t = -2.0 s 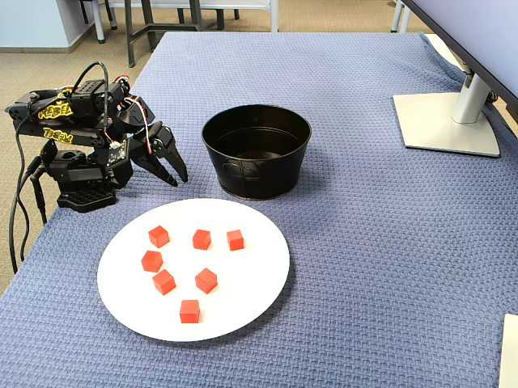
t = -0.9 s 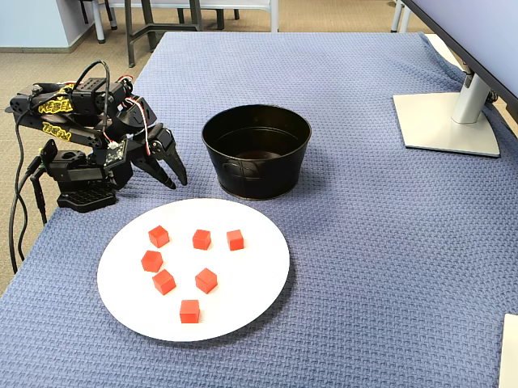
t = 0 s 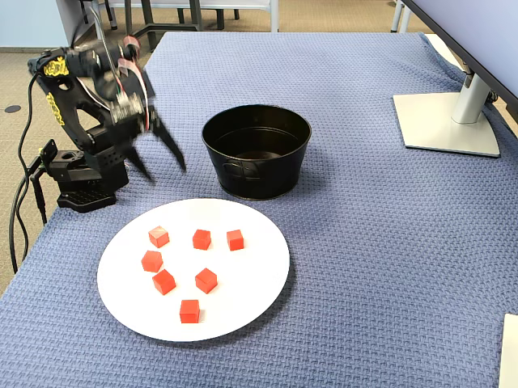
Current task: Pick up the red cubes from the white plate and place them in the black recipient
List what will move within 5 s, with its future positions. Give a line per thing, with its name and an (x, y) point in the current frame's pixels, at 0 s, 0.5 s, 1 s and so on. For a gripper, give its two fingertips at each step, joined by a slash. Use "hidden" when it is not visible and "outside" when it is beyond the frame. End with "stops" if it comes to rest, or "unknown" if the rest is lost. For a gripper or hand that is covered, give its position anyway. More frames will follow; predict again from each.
red cube: (159, 237) (159, 237) (159, 237) (161, 236) (164, 234) (185, 149) (248, 140) (260, 154) stops
gripper: (159, 184)/(175, 177) (139, 245)/(160, 235) (152, 254)/(171, 244) (160, 247)/(176, 238) (161, 241)/(163, 240) (182, 156)/(185, 155) (236, 113)/(249, 104) (184, 144)/(196, 136) (158, 227)/(179, 224) (146, 234)/(167, 238) (140, 254)/(162, 256)

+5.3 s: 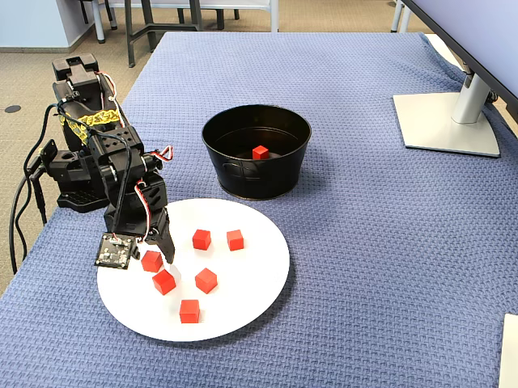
red cube: (151, 261) (147, 254) (199, 153) (245, 153) stops
red cube: (202, 239) (202, 239) (202, 239) (202, 239) (202, 239) (202, 239) (202, 239) (202, 239) (219, 187) (237, 136) (254, 126)
gripper: (142, 261)/(160, 263) (144, 258)/(147, 259) (191, 164)/(194, 163) (221, 101)/(245, 84) (184, 190)/(197, 188) (180, 236)/(194, 236) (189, 241)/(207, 242) (189, 238)/(203, 238) (192, 233)/(195, 233) (223, 136)/(225, 134) (230, 115)/(255, 98)

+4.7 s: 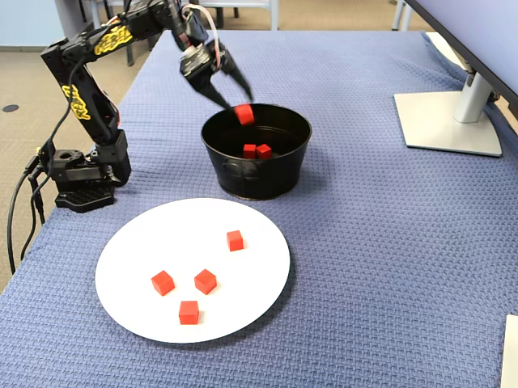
red cube: (244, 115) (260, 133) (277, 152) (284, 159) (284, 159) (284, 159) (284, 159) (284, 159) (284, 159) (279, 154) (278, 153)
red cube: (163, 282) (163, 282) (163, 282) (163, 282) (163, 282) (166, 281) (168, 280) (178, 254) (234, 151) hidden hidden
gripper: (239, 110)/(245, 106) (214, 151)/(240, 139) (169, 241)/(196, 231) (145, 287)/(172, 275) (150, 298)/(175, 287) (163, 293)/(186, 282) (164, 293)/(177, 287) (173, 270)/(177, 268) (235, 156)/(237, 154) (246, 127)/(264, 108) (227, 212)/(248, 195)

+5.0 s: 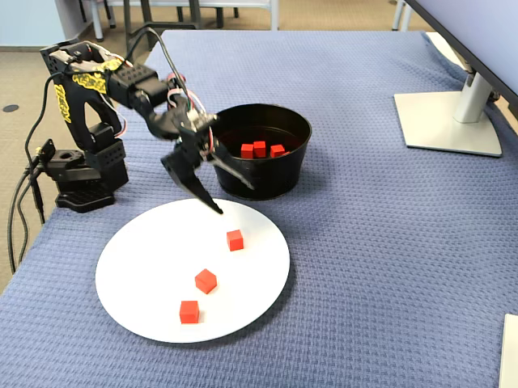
red cube: (247, 152) (247, 152) (247, 152) (247, 152) (247, 152) (247, 152) (247, 152) (247, 152) (244, 153) (237, 154) (236, 154)
red cube: (235, 240) (235, 240) (235, 240) (234, 240) (232, 240) (228, 241) (225, 198) (249, 118) (252, 135) (248, 150) (247, 153)
gripper: (227, 212)/(248, 195) (232, 242)/(251, 227) (229, 264)/(248, 249) (229, 265)/(247, 251) (232, 257)/(249, 244) (230, 254)/(234, 251) (229, 212)/(231, 210) (253, 130)/(255, 128) (249, 136)/(272, 114) (225, 244)/(250, 224) (217, 274)/(241, 257)

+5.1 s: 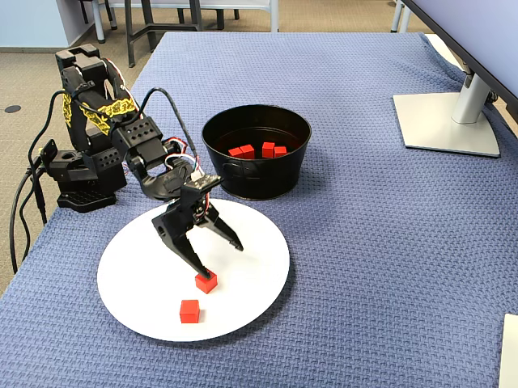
red cube: (206, 280) (206, 280) (206, 280) (212, 257) (226, 198) (241, 130) (252, 137) (257, 150) stops
gripper: (214, 279)/(238, 261) (205, 293)/(230, 276) (205, 300)/(226, 286) (203, 297)/(205, 295) (221, 240)/(224, 238) (250, 127)/(252, 125) (245, 142)/(268, 117) (204, 254)/(235, 234) (181, 304)/(216, 285) (179, 322)/(214, 303) (182, 333)/(207, 318)

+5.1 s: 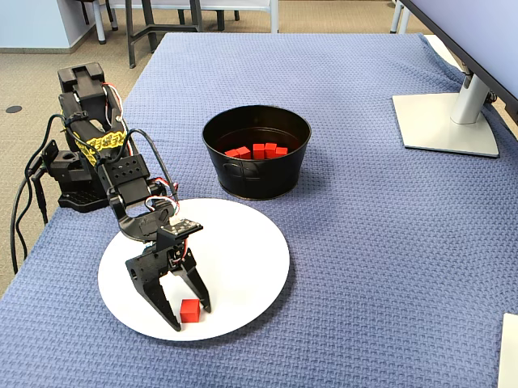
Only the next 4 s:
red cube: (189, 311) (183, 312) (183, 310) (196, 251) (210, 192) (234, 180) (258, 168) (268, 163) (268, 163)
gripper: (182, 333)/(201, 322) (179, 330)/(189, 324) (180, 323)/(189, 318) (184, 316)/(187, 314) (211, 205)/(214, 203) (241, 89)/(242, 87) (227, 102)/(241, 81) (183, 151)/(191, 145) (173, 181)/(180, 178)

